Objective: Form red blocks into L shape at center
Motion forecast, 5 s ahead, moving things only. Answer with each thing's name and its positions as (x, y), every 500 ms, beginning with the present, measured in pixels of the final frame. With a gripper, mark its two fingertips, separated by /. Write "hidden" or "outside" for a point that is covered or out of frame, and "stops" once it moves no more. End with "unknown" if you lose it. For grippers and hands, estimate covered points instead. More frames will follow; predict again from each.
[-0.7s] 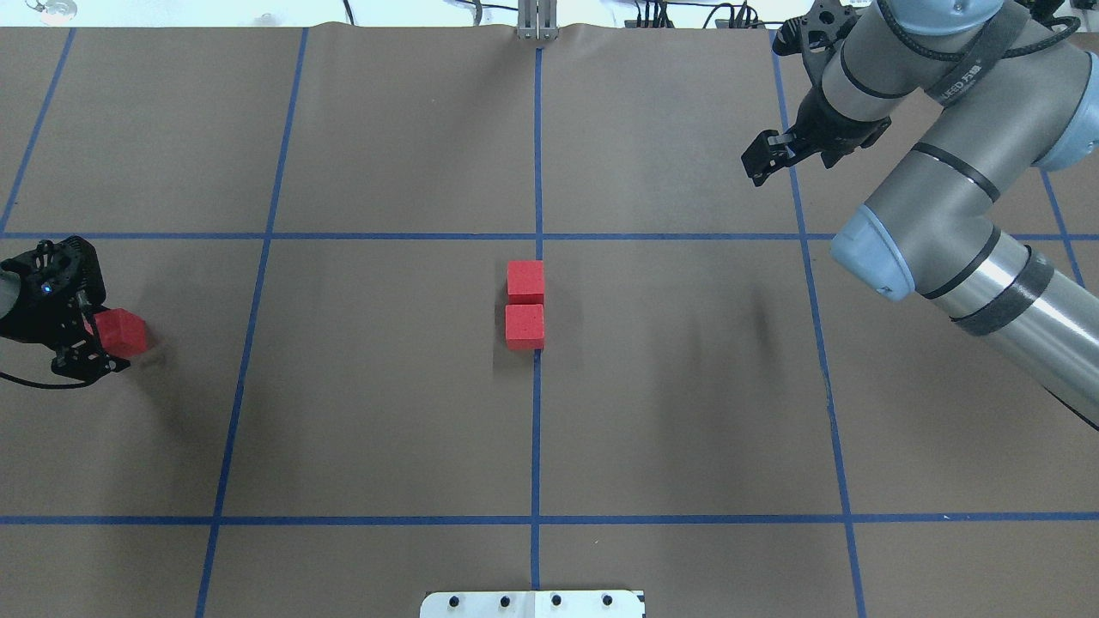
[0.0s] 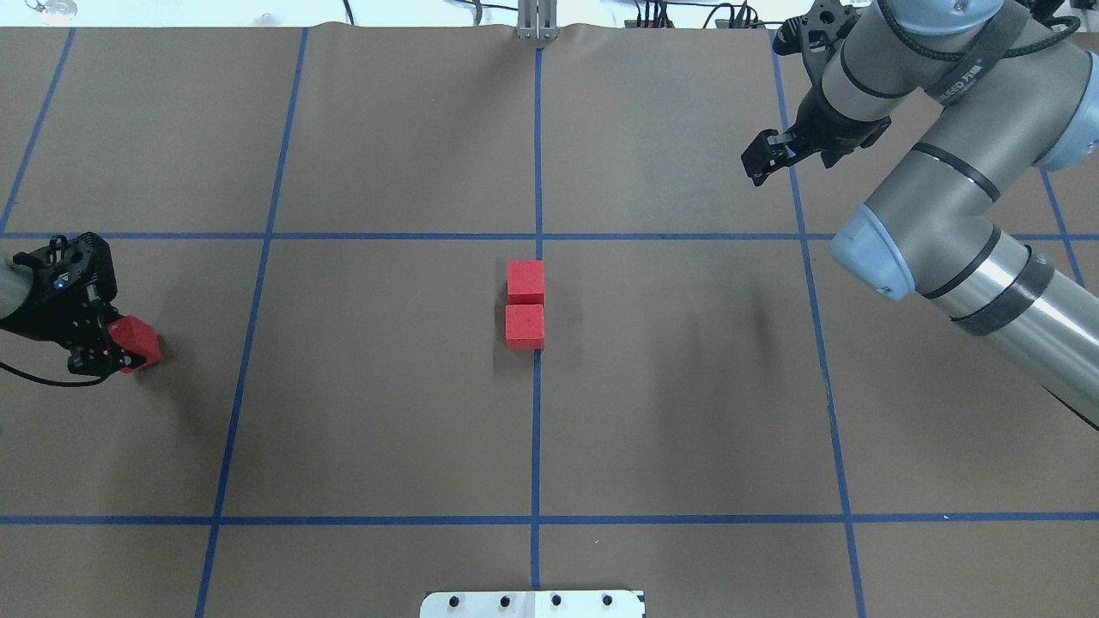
red cube: (134, 343) (217, 293) (301, 258) (382, 253) (442, 253) (461, 262) (470, 271) (478, 278) (483, 282) stops
robot's left gripper: (136, 330)/(142, 361) (216, 281)/(223, 312) (303, 244)/(309, 275) (379, 246)/(386, 278) (449, 241)/(455, 273) (462, 252)/(465, 285) (471, 260)/(473, 293) (487, 265)/(488, 299) stops
robot's right gripper: (757, 180)/(821, 163) (768, 175)/(832, 158) (837, 165)/(901, 145) (887, 163)/(953, 144) (901, 166)/(968, 148) (907, 163)/(975, 147) stops

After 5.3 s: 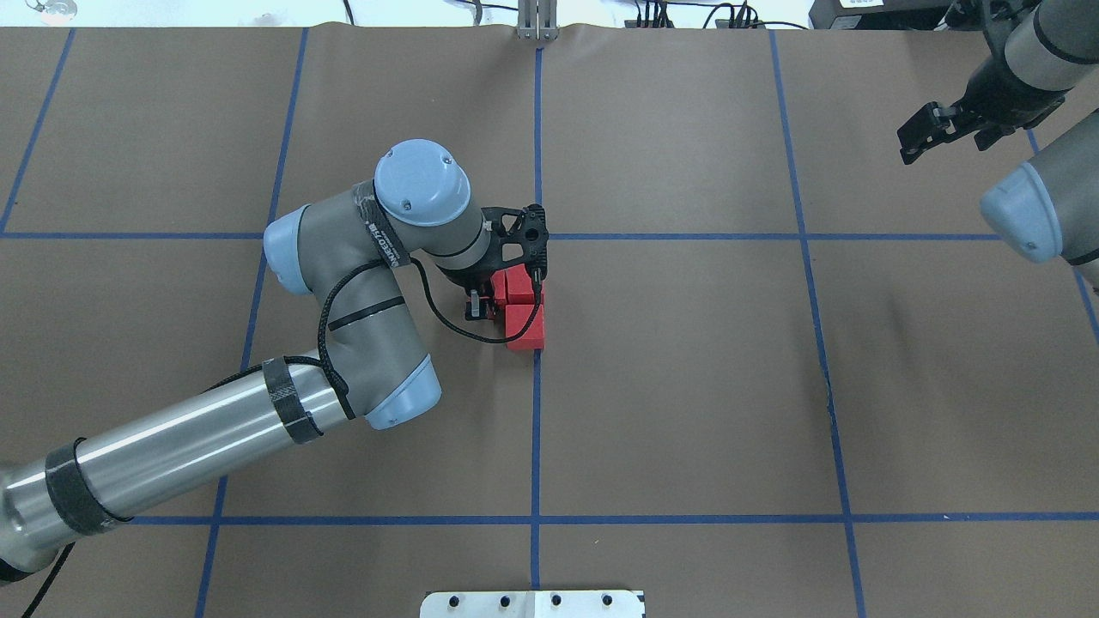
robot's left gripper: (492, 273)/(492, 307) (499, 271)/(499, 305) (502, 267)/(502, 308) (501, 254)/(500, 308) (492, 230)/(490, 283) (472, 209)/(473, 265) (424, 149)/(437, 207) (277, 75)/(306, 128) (101, 36)/(147, 81) outside outside
robot's right gripper: (907, 158)/(976, 145) (907, 159)/(976, 145) (907, 159)/(976, 145) (906, 159)/(976, 145) (906, 159)/(975, 145) (905, 158)/(975, 145) (909, 159)/(978, 145) (922, 157)/(992, 144) (1002, 154)/(1070, 140) outside outside

